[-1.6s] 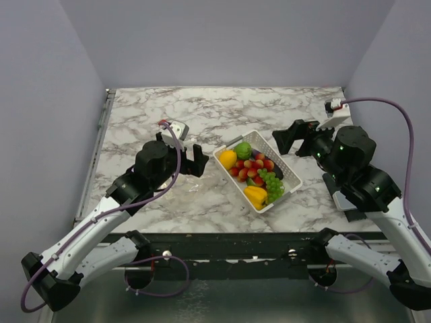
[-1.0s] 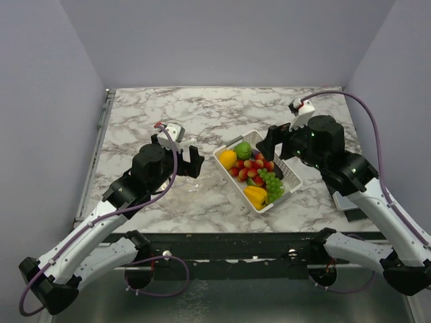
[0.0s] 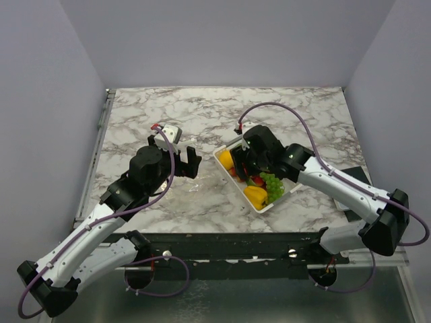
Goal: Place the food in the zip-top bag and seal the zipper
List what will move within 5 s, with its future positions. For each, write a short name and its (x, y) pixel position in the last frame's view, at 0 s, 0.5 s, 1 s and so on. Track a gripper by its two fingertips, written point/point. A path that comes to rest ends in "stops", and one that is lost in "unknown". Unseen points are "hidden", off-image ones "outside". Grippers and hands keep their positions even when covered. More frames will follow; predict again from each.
white plastic basket: (258, 171) (258, 171) (258, 171) (258, 171) (260, 170) (266, 168) (272, 166) stops
yellow bell pepper: (256, 196) (256, 196) (256, 196) (256, 196) (256, 196) (257, 192) (257, 187) stops
yellow lemon: (228, 159) (228, 159) (228, 159) (229, 158) (234, 155) (243, 149) (252, 145) (251, 144) hidden hidden hidden
round green cabbage: hidden hidden (243, 150) (245, 149) (251, 148) (260, 146) (268, 144) (269, 143) hidden hidden (269, 143)
cluster of red fruits: (251, 169) (251, 169) (251, 169) (251, 169) hidden hidden (266, 162) stops
dark purple eggplant: hidden hidden (269, 166) (270, 166) (274, 166) (281, 167) (287, 168) stops
watermelon slice: (256, 183) hidden hidden hidden hidden hidden (264, 179) stops
robot's left gripper: (176, 148)/(200, 157) (176, 148)/(200, 157) (176, 148)/(200, 157) (176, 149)/(200, 157) (175, 149)/(200, 157) (175, 149)/(200, 157) (175, 149)/(200, 157) (176, 149)/(200, 157) (171, 148)/(196, 155) (158, 146)/(185, 150) (158, 146)/(185, 150)
robot's right gripper: (236, 172)/(249, 165) (235, 184)/(245, 179) (234, 189)/(242, 185) (237, 189)/(240, 188) (240, 186)/(240, 186) (244, 176)/(244, 176) (245, 170)/(245, 170) (239, 166)/(248, 165) (222, 154)/(243, 151) (200, 151)/(222, 146) (188, 154)/(208, 149)

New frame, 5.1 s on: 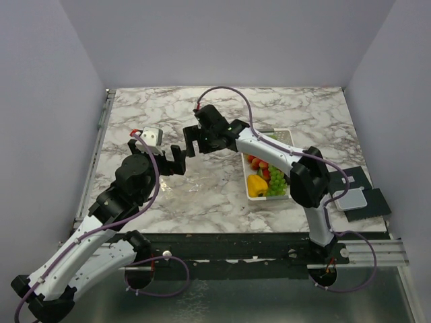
clear zip-top bag: (191, 176) (191, 176) (191, 176) (191, 177) (196, 176) (206, 170) (218, 164) (231, 160) (241, 169) (244, 186) (242, 194)
robot's left gripper: (158, 146)/(185, 150) (158, 146)/(185, 150) (158, 146)/(185, 150) (158, 146)/(185, 150) (157, 146)/(184, 149) (154, 146)/(181, 148) (157, 146)/(184, 149) (163, 147)/(189, 151) (178, 151)/(201, 159) (197, 162)/(214, 178) (208, 176)/(215, 188)
robot's right gripper: (187, 155)/(207, 150) (189, 161)/(204, 158) (193, 161)/(198, 160) (198, 164)/(198, 164) (199, 160)/(199, 160) (205, 157)/(205, 157) (219, 153)/(219, 153) (240, 150)/(240, 150) (257, 162)/(257, 162) (264, 180)/(264, 180) (260, 186)/(260, 186)

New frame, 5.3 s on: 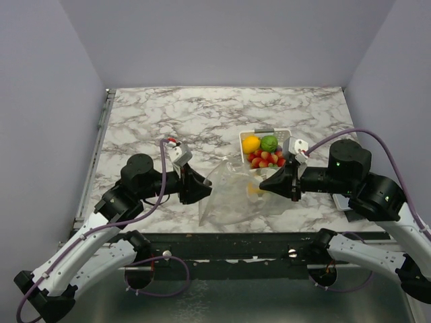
clear zip-top bag: (240, 193) (238, 191) (229, 168) (210, 146) (194, 138) (186, 136) (185, 134) (185, 133) (186, 133) stops
robot's left gripper: (212, 183)/(216, 190) (214, 188)/(214, 188) (207, 172)/(207, 172) (191, 150)/(191, 150) (181, 145)/(181, 145) (176, 142)/(176, 142) (175, 141)/(175, 141) (174, 140)/(174, 140) (172, 138)/(172, 138) (164, 134)/(164, 134) (157, 135)/(157, 135)
robot's right gripper: (260, 185)/(260, 185) (259, 182)/(259, 182) (253, 175)/(258, 165) (242, 160)/(255, 147) (223, 146)/(238, 139) (199, 141)/(215, 135) (185, 142)/(202, 135) (187, 138)/(201, 134) (204, 134)/(204, 134) (213, 140)/(213, 140) (215, 143)/(215, 143)

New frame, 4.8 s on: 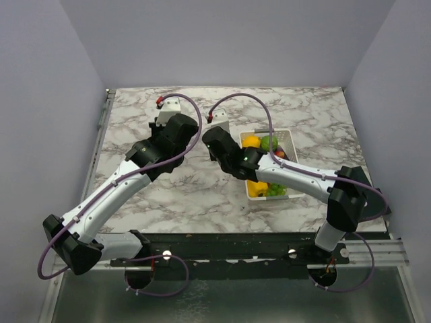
clear zip-top bag: (189, 133) (189, 135) (189, 137) (188, 141) (187, 144) (185, 147) (183, 150) stops
robot's left gripper: (158, 135)/(158, 135) (157, 135)/(157, 135) (160, 135)/(160, 135) (163, 136)/(163, 136) (164, 139)/(164, 139) (171, 144)/(171, 144) (178, 149)/(178, 149) stops
robot's right gripper: (215, 143)/(215, 143) (214, 144)/(214, 144) (205, 149)/(210, 148) (203, 147)/(214, 144) (219, 154)/(234, 149) (246, 165)/(265, 160) (260, 174)/(278, 171) (255, 184)/(273, 182) (252, 186)/(270, 184) (251, 186)/(267, 185) (254, 182)/(267, 181)

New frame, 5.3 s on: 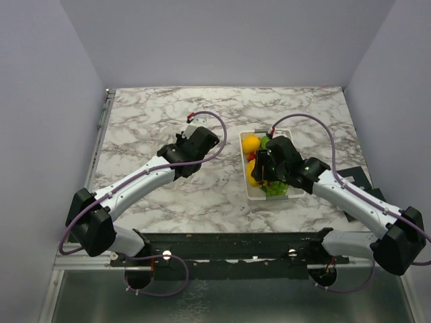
yellow bell pepper: (256, 173) (249, 164) (229, 160) (216, 160) (207, 161) (202, 161) (197, 161) hidden hidden hidden hidden
robot's right gripper: (255, 174)/(268, 173) (249, 163)/(262, 162) (229, 161)/(241, 159) (212, 158)/(223, 157) (203, 158)/(214, 158) (198, 155)/(208, 155) (194, 153)/(208, 154) (199, 153)/(214, 154) (221, 145)/(237, 145) (246, 140)/(263, 140) (250, 136)/(266, 135)

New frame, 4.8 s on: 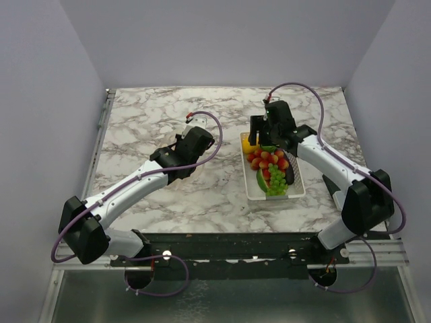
yellow lemon: (251, 144) (251, 144) (251, 144) (251, 144) (251, 141) (250, 139) (234, 146) (214, 159) hidden hidden hidden
robot's right gripper: (250, 139)/(266, 139) (249, 135)/(265, 135) (245, 140)/(261, 139) (248, 145)/(259, 145) (250, 142)/(261, 142) (252, 138)/(264, 137) (236, 147)/(246, 145) (215, 160)/(225, 156) (205, 162)/(215, 160) (195, 161)/(205, 160) (194, 162)/(208, 160)

